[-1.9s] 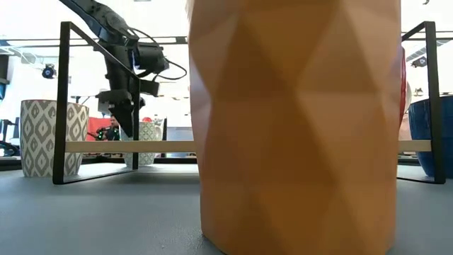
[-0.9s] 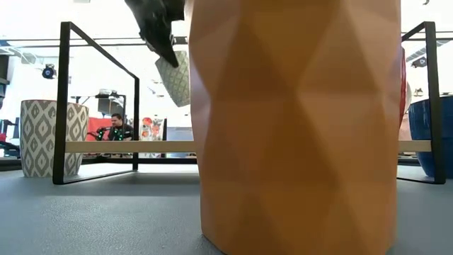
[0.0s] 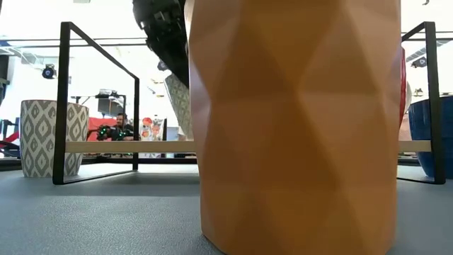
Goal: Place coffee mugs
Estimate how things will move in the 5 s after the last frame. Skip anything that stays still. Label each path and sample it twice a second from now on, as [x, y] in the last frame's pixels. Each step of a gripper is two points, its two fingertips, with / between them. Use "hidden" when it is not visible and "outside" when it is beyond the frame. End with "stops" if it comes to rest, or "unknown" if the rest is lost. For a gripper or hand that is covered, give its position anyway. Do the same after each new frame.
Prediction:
green patterned mug: [189, 104] [194, 107] [199, 108] [199, 108] [199, 108] [199, 108] hidden hidden hidden hidden hidden
robot's left gripper: [193, 85]/[193, 84] [197, 88]/[197, 87] [200, 45]/[199, 42] [167, 3]/outside outside [108, 1]/outside [107, 3]/outside [108, 4]/[106, 1] [110, 5]/[109, 1] stops
robot's right gripper: [336, 10]/[331, 15] [336, 10]/[332, 15] [323, 11]/[317, 15] [269, 3]/[260, 9] [228, 38]/[223, 40] [217, 70]/[213, 70] [216, 87]/[213, 86] [232, 91]/[231, 91] [271, 79]/[270, 79] [281, 80]/[280, 80] [280, 83]/[278, 83]

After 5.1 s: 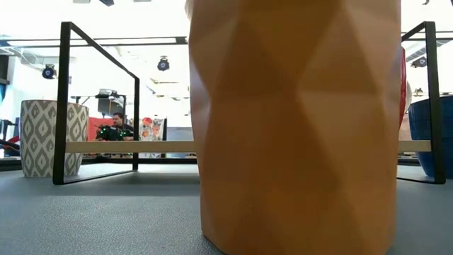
gray diamond-patterned mug: [54, 138] [54, 138] [54, 138] [54, 138] [54, 138] [57, 122] [61, 106] [72, 90] [114, 74] [156, 58] [164, 71]
robot's left gripper: [111, 4]/[110, 1] [111, 4]/[110, 0] [111, 4]/[110, 0] [71, 49]/[70, 46] [39, 93]/[34, 93] [46, 112]/[40, 113] [33, 113]/[33, 113] [71, 64]/[71, 64] [136, 15]/[136, 14] [168, 19]/[168, 19] [166, 48]/[166, 47]
robot's right gripper: [279, 83]/[278, 84] [280, 94]/[278, 94] [281, 87]/[273, 89] [260, 41]/[255, 44] [258, 22]/[252, 27] [262, 25]/[256, 31] [266, 26]/[260, 32] [279, 31]/[275, 36] [284, 33]/[280, 37] [291, 30]/[288, 34] [309, 30]/[304, 34]

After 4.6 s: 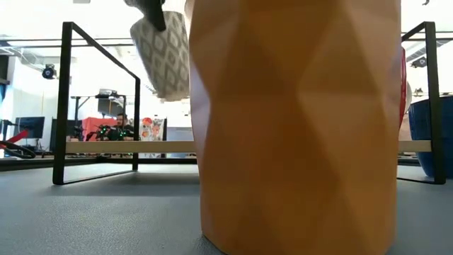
gray diamond-patterned mug: [164, 55] [164, 75] [164, 93] [160, 101] [156, 106] [157, 110] stops
robot's left gripper: [164, 29]/[164, 28] [168, 54]/[168, 54] [166, 71]/[167, 71] [165, 81]/[166, 81] [163, 86]/[164, 86] [164, 97]/[165, 96] [177, 64]/[180, 61] [174, 17]/[175, 11] outside outside outside
robot's right gripper: [292, 29]/[288, 33] [314, 31]/[310, 35] [317, 21]/[312, 25] [318, 18]/[312, 23] [318, 18]/[312, 23] [318, 18]/[312, 23] [315, 20]/[309, 24] [265, 37]/[264, 40] [238, 70]/[240, 74] [238, 102]/[242, 104] [234, 116]/[237, 118]

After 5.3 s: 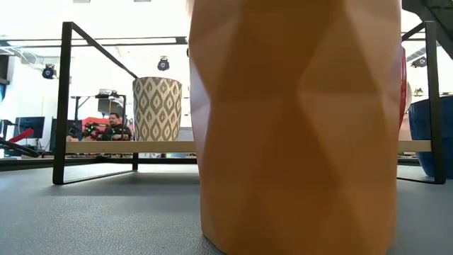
robot's right gripper: [235, 125]/[238, 126] [236, 130]/[237, 130] [226, 107]/[226, 107] [215, 69]/[215, 69] [227, 64]/[227, 65] [230, 69]/[228, 70] [220, 72]/[218, 73] [224, 82]/[222, 83] [220, 83]/[219, 83] [222, 78]/[218, 79] [247, 33]/[244, 37]

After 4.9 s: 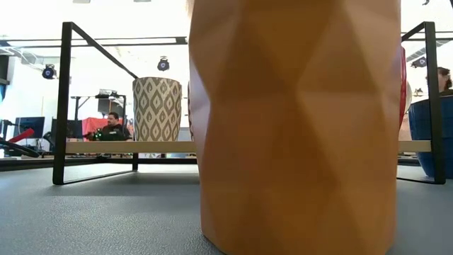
yellow mug: hidden hidden hidden hidden hidden hidden [119, 41] [128, 64] [131, 86] [134, 89] [137, 84]
robot's left gripper: outside outside outside outside outside outside [117, 9]/[117, 9] [139, 46]/[139, 46] [133, 72]/[133, 71] [137, 72]/[137, 72] [148, 66]/[148, 65]
robot's right gripper: [239, 35]/[235, 39] [278, 19]/[273, 27] outside/[288, 12] [310, 1]/[299, 14] [333, 12]/[323, 22] [334, 13]/[325, 22] [335, 14]/[326, 22] [334, 14]/[327, 22] [334, 14]/[326, 21] [333, 13]/[323, 22] [331, 14]/[322, 21]

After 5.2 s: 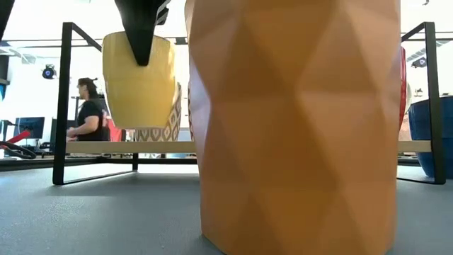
yellow mug: [139, 80] [129, 89] [126, 92] stops
robot's left gripper: [145, 63]/[145, 62] [133, 86]/[133, 85] [142, 79]/[142, 76] [153, 49]/[155, 42] [152, 1]/outside outside outside outside outside stops
robot's right gripper: [323, 10]/[314, 19] outside/[287, 5] outside outside outside outside outside outside outside outside outside

